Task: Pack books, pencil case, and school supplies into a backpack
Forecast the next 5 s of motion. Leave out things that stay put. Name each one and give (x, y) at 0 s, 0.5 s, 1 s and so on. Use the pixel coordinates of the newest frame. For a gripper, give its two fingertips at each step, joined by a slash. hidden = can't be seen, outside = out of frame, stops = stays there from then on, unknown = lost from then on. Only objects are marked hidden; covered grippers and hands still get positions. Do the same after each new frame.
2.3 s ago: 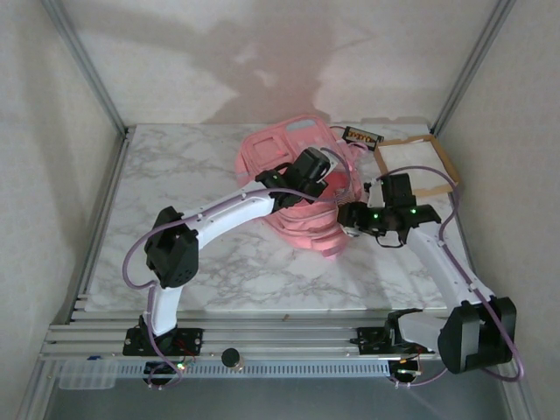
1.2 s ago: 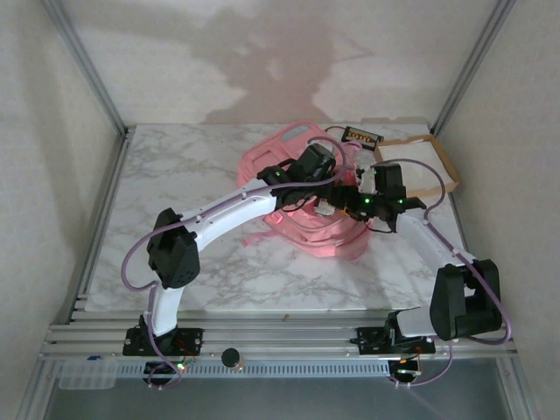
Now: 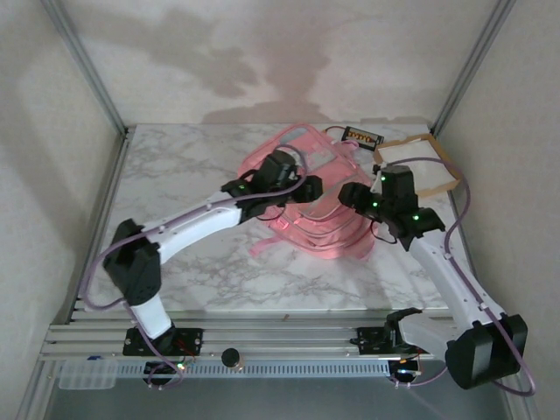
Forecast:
pink backpack: (311, 190) (313, 190) (311, 190) (311, 190) (311, 190) (310, 190) (310, 189) (307, 186) (301, 183) (293, 180) (290, 179)
robot's left gripper: (312, 188)/(327, 189) (269, 194)/(285, 192) (259, 199)/(275, 195) (259, 199)/(276, 194) (261, 200)/(278, 194) (281, 206)/(292, 199) (299, 205)/(300, 204) (299, 200)/(299, 200) (269, 182)/(270, 182) (254, 197)/(263, 189) (272, 210)/(277, 202)
robot's right gripper: (343, 190)/(357, 196) (292, 227)/(309, 229) (287, 217)/(304, 222) (291, 218)/(300, 221) (299, 219)/(301, 220) (301, 218)/(302, 218) (306, 224)/(307, 224) (325, 220)/(326, 220) (306, 212)/(307, 212) (289, 215)/(289, 215) (289, 216)/(289, 216)

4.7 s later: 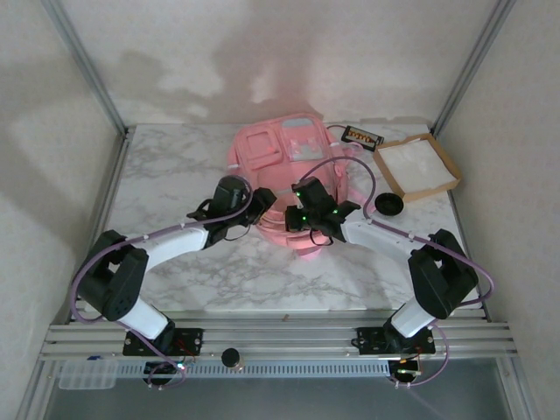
pink backpack: (290, 179) (290, 179) (280, 180) (270, 181) (261, 181) stops
robot's left gripper: (273, 207)/(281, 199) (273, 207)/(275, 204) (262, 198)/(263, 198) (235, 187)/(235, 186) (215, 177)/(215, 176) (215, 177)/(215, 177) (215, 186)/(223, 176) (252, 207)/(256, 200) (251, 202)/(251, 201) (244, 201)/(248, 196) (154, 191)/(179, 171)
robot's right gripper: (288, 214)/(289, 214) (289, 217)/(290, 216) (302, 208)/(303, 208) (314, 202)/(314, 202) (290, 209)/(297, 204) (269, 215)/(275, 211) (273, 210)/(273, 210) (273, 210)/(274, 210) (282, 205)/(283, 205) (287, 197)/(296, 192) (376, 177)/(407, 187)

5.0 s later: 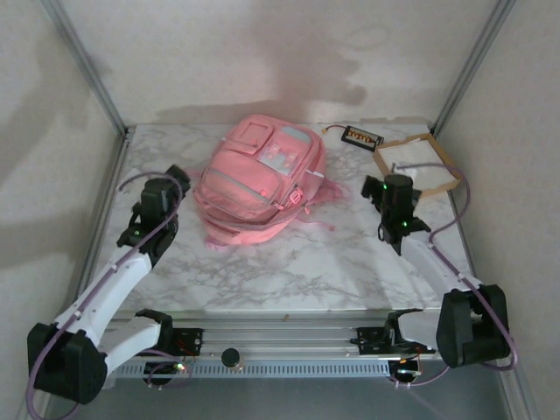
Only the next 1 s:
robot's left gripper: (156, 191)/(181, 170) (145, 222)/(176, 211) (159, 200)/(190, 194)
robot's right gripper: (375, 176)/(406, 186) (380, 201)/(410, 206) (376, 201)/(406, 203)

